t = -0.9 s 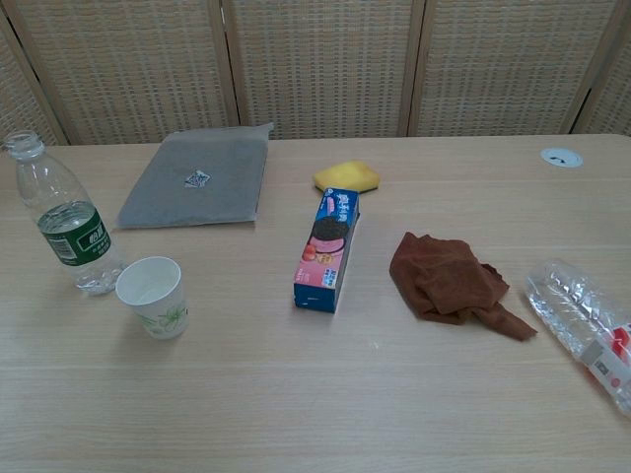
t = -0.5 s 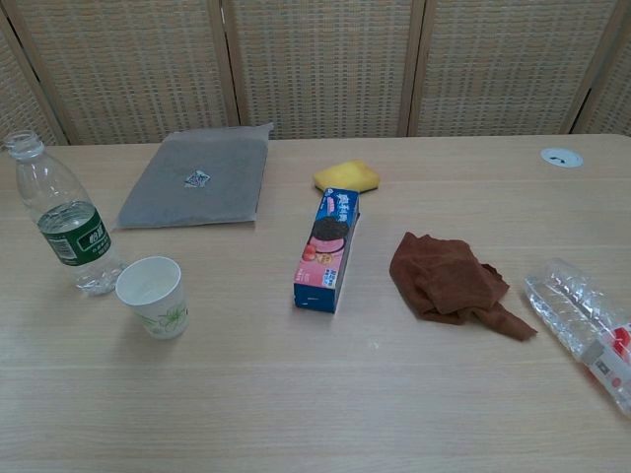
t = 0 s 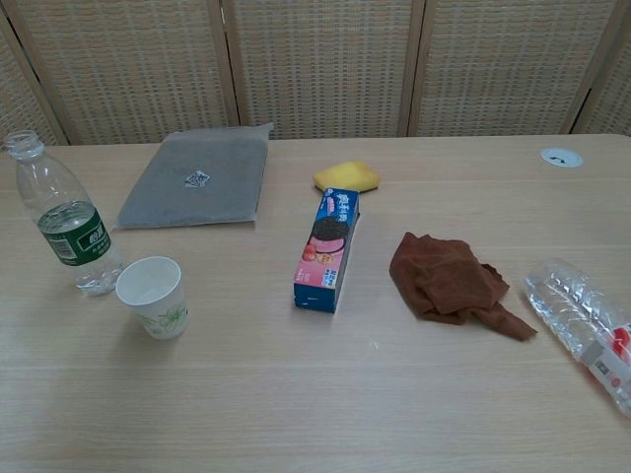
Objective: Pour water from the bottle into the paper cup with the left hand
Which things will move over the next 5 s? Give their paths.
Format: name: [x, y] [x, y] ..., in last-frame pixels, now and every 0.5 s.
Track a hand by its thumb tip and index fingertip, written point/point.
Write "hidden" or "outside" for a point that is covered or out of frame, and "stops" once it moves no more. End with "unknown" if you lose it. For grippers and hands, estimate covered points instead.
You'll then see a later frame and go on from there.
clear water bottle with green label: [67, 218] [67, 218] [72, 218] [79, 213] [65, 196] [25, 190] hidden [5, 211] [24, 231] [47, 241] [49, 237]
left robot hand: outside [51, 239]/[36, 158] [91, 249]/[83, 177] [112, 237]/[114, 196] [100, 215]/[105, 192] [49, 200]/[57, 178] outside outside [15, 265]/[17, 187] [48, 272]/[57, 197] [47, 265]/[63, 193]

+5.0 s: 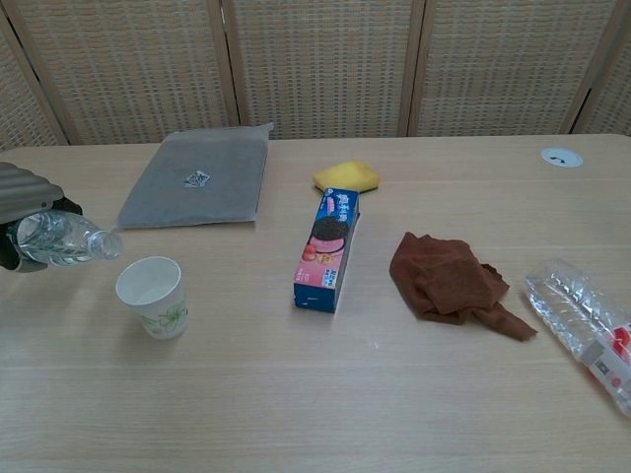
clear water bottle with green label: [49, 237] [51, 237] [50, 237] [53, 233] [54, 221] [56, 189] [66, 187] [84, 198] [102, 215] stops
left robot hand: [47, 265]/[63, 193] [48, 262]/[68, 193] [45, 261]/[67, 192] [51, 260]/[64, 187] [67, 255]/[54, 177] [87, 216]/[89, 183] [103, 205]/[106, 185] [121, 213]/[122, 193] [136, 234]/[137, 187] [122, 216]/[103, 150] outside

